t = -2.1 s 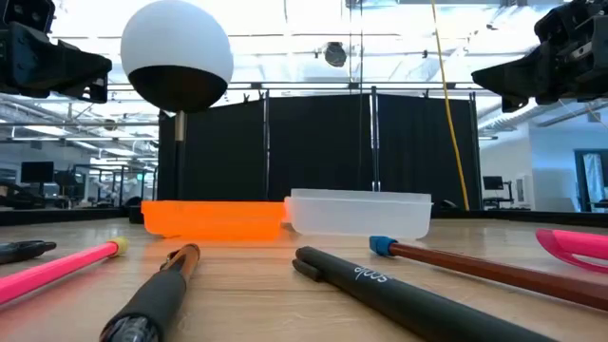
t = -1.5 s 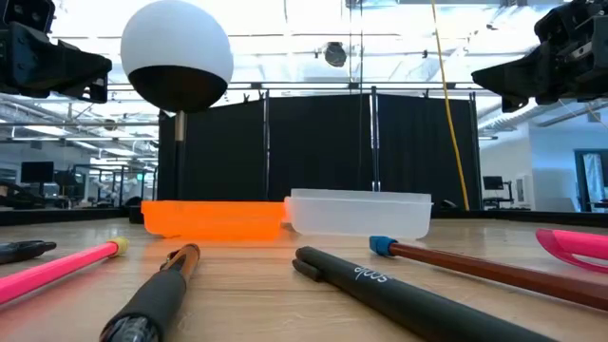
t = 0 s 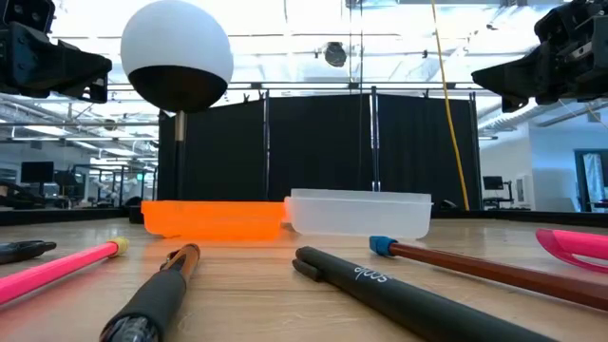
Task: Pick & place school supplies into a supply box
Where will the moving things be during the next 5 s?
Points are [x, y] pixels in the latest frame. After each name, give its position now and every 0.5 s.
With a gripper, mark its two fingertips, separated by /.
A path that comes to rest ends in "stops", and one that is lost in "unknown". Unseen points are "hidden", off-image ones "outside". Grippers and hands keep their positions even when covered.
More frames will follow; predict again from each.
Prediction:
robot's left gripper: [107, 62]/[101, 59] [107, 61]/[101, 59] [107, 61]/[101, 59] [107, 65]/[101, 61] [123, 108]/[123, 107] [82, 116]/[82, 116] outside outside outside outside outside

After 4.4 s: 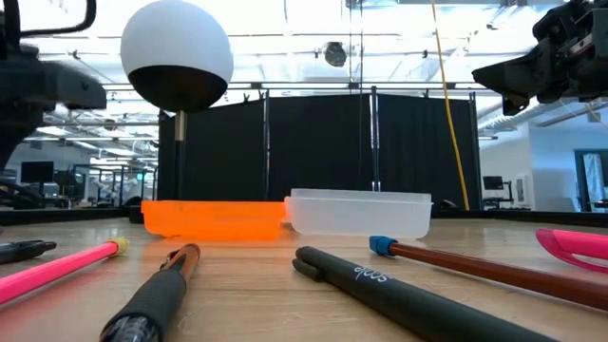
black-handled scissors: hidden [0, 231] [4, 232] [9, 232] [9, 232] [9, 233] [102, 199] [219, 156] [335, 113] [355, 130] [352, 162]
robot's left gripper: outside outside outside/[23, 206] outside outside/[18, 218] outside [55, 210]/[66, 208] [233, 80]/[241, 75] [350, 81]/[356, 75] [356, 145]/[363, 142] [353, 169]/[360, 166]

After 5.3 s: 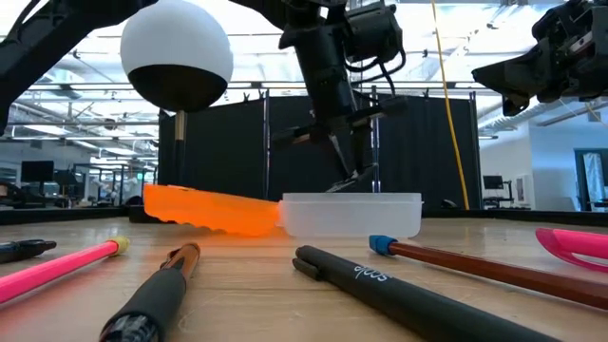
black-handled scissors: [350, 181] [348, 182] [346, 184] [335, 184] [334, 197] hidden hidden hidden hidden hidden hidden
robot's left gripper: [353, 178]/[360, 176] [350, 182]/[357, 180] [339, 186]/[346, 184] [322, 185]/[329, 185] [329, 200]/[335, 199] [327, 210]/[342, 208] [345, 158]/[366, 150] outside [172, 32]/[171, 32] [147, 50]/[147, 50] [162, 89]/[160, 88]

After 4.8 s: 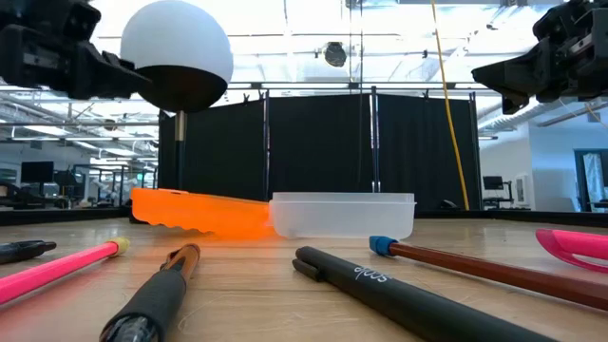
yellow highlighter: hidden hidden hidden hidden hidden hidden hidden hidden hidden [390, 110] [332, 161]
robot's left gripper: [150, 85]/[150, 85] [170, 108]/[170, 107] [170, 108]/[169, 107] [171, 102]/[171, 101] [171, 103]/[171, 101] [171, 104]/[170, 103] [170, 107]/[170, 106] [170, 110]/[169, 110] [170, 109]/[169, 108] [171, 101]/[171, 100] [171, 104]/[170, 102]
robot's right gripper: [478, 80]/[478, 80] [460, 37]/[460, 37] [528, 37]/[528, 37] outside outside outside outside outside [586, 144]/[590, 146] [355, 93]/[357, 96] [323, 162]/[325, 164]

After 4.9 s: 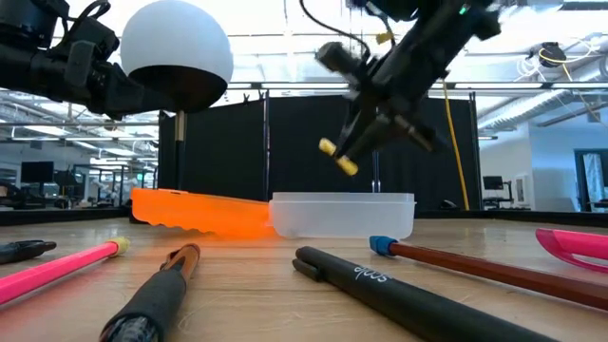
yellow highlighter: [338, 157] [307, 181] [312, 192] hidden hidden hidden hidden hidden hidden hidden hidden
robot's left gripper: [171, 103]/[170, 102] [170, 108]/[169, 107] [169, 111]/[169, 110] [169, 111]/[169, 109] [169, 111]/[169, 110] [166, 122]/[166, 120] [169, 97]/[167, 95] [166, 87]/[163, 86] [171, 102]/[171, 100] [171, 102]/[170, 99] [166, 73]/[166, 73]
robot's right gripper: [332, 154]/[335, 156] [303, 181]/[305, 183] [310, 191]/[313, 193] [334, 210]/[337, 212] [326, 206]/[338, 213] [318, 125]/[330, 137] [365, 123]/[365, 126] [399, 96]/[399, 96] [436, 71]/[436, 71] [457, 71]/[457, 71] [460, 56]/[460, 56]

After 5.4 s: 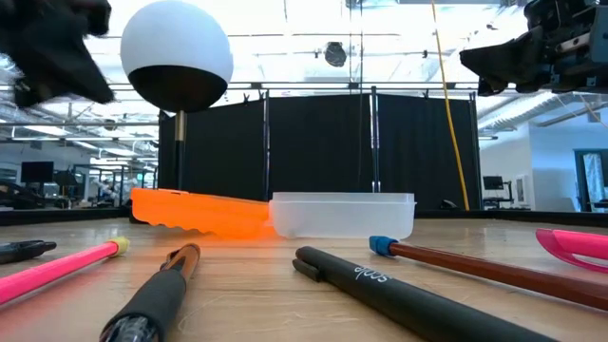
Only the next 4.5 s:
gray marker with black cap: [11, 252] [11, 252] [11, 252] [11, 252] [11, 252] [20, 252] [88, 175] [194, 102] [305, 115] [317, 151]
robot's left gripper: [109, 95]/[109, 95] outside outside outside outside outside [41, 193]/[47, 191] [244, 92]/[249, 87] [324, 111]/[328, 108] [315, 155]/[319, 152]
robot's right gripper: [460, 48]/[460, 48] [460, 45]/[460, 45] [460, 44]/[460, 44] [460, 44]/[460, 44] [460, 44]/[460, 44] [460, 50]/[460, 50] [460, 53]/[460, 53] [460, 57]/[460, 57] [460, 62]/[460, 62] [460, 65]/[460, 65]

